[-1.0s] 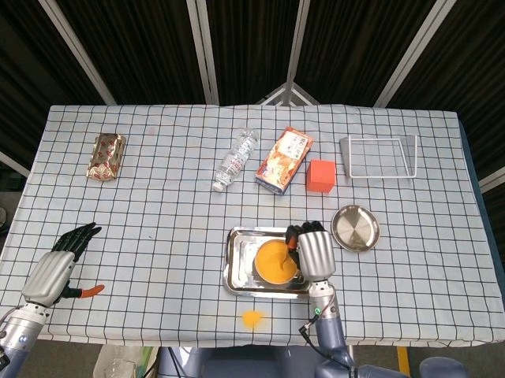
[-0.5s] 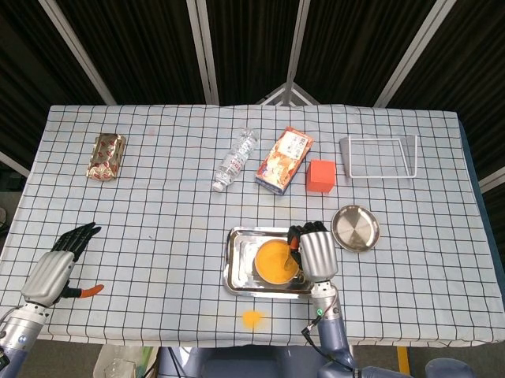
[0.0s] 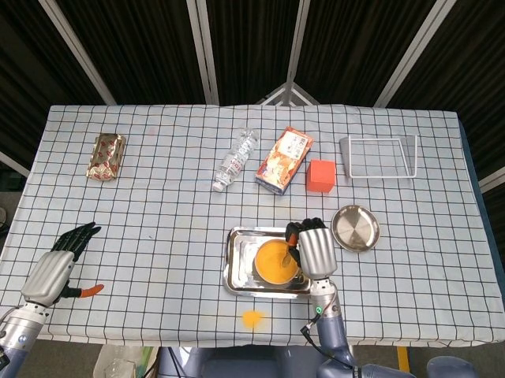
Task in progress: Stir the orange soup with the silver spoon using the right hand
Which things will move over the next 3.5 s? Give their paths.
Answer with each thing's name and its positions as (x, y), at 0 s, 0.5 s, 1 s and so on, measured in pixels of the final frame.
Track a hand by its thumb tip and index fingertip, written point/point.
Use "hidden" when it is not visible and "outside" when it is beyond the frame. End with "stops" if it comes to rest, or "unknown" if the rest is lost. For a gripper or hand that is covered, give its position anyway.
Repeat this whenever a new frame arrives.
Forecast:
silver spoon: (287, 253) (288, 254) (290, 251) (309, 240) (357, 223) (357, 224) (353, 222) (345, 220)
right robot hand: (293, 235)/(289, 235) (291, 238)/(287, 237) (296, 235)/(292, 234) (314, 224)/(309, 223) (364, 212)/(360, 211) (365, 211)/(361, 210) (360, 209)/(356, 208) (356, 212)/(357, 194)

